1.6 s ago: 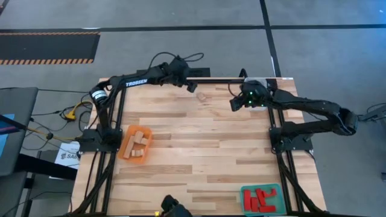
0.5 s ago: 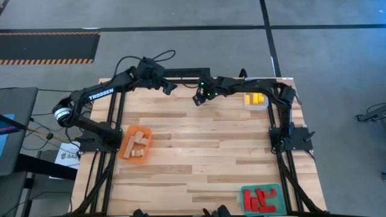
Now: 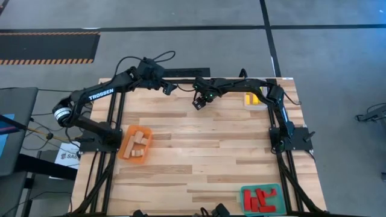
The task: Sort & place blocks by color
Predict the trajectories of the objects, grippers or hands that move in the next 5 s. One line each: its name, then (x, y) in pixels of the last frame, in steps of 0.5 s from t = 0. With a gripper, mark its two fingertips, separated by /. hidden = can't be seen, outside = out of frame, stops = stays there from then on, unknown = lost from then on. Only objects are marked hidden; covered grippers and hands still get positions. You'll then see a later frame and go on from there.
robot's left gripper: (167, 82)/(177, 87) (167, 82)/(176, 87) (168, 83)/(177, 88) (167, 83)/(176, 90) (168, 86)/(177, 91) (186, 87)/(195, 94) (192, 90)/(201, 97) (192, 92)/(201, 98) (195, 93)/(200, 96) (197, 95)/(197, 95) (199, 90)/(199, 90)
robot's right gripper: (200, 103)/(206, 99) (197, 99)/(204, 95) (195, 99)/(203, 97) (193, 97)/(200, 96) (195, 94)/(201, 93) (226, 86)/(232, 83) (246, 90)/(252, 89) (245, 91)/(251, 90) (244, 93)/(249, 91) (241, 97)/(246, 95) (240, 99)/(245, 97)

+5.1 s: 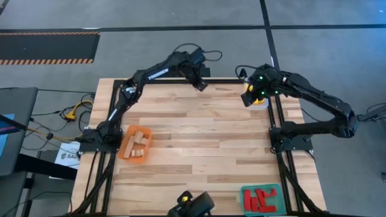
small natural wooden block: (198, 88) (188, 77) (170, 76) hidden (138, 143) (138, 145) (138, 147) stops
robot's left gripper: (199, 87)/(200, 87) (192, 71)/(193, 72) (166, 77)/(167, 77) (149, 109)/(150, 109) (137, 137)/(137, 137) (136, 140)/(138, 140) (136, 134)/(145, 136) (164, 98)/(169, 102) (172, 83)/(172, 83) (172, 84)/(172, 84) (160, 85)/(160, 85)
robot's right gripper: (241, 99)/(246, 96) (245, 97)/(249, 94) (244, 97)/(248, 95) (232, 98)/(235, 95) (226, 102)/(229, 98) (227, 101)/(230, 98) (227, 102)/(230, 99) (225, 99)/(228, 96) (216, 97)/(219, 94) (221, 92)/(222, 87) (234, 94)/(235, 88)

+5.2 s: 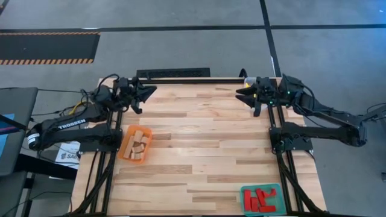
robot's left gripper: (157, 87)/(157, 87) (150, 89)/(150, 89) (151, 92)/(151, 92) (145, 93)/(145, 93) (148, 97)/(148, 97) (145, 100)/(145, 100) (143, 102)/(143, 102) (144, 103)/(144, 103) (148, 109)/(148, 109) stops
robot's right gripper: (235, 96)/(236, 91) (241, 101)/(242, 96) (246, 101)/(247, 97) (251, 104)/(251, 100) (250, 105)/(250, 101) (248, 107)/(248, 105) (247, 107)/(247, 107) (247, 108)/(247, 108) (246, 111)/(246, 110) (246, 110)/(246, 110) (242, 112)/(242, 111)

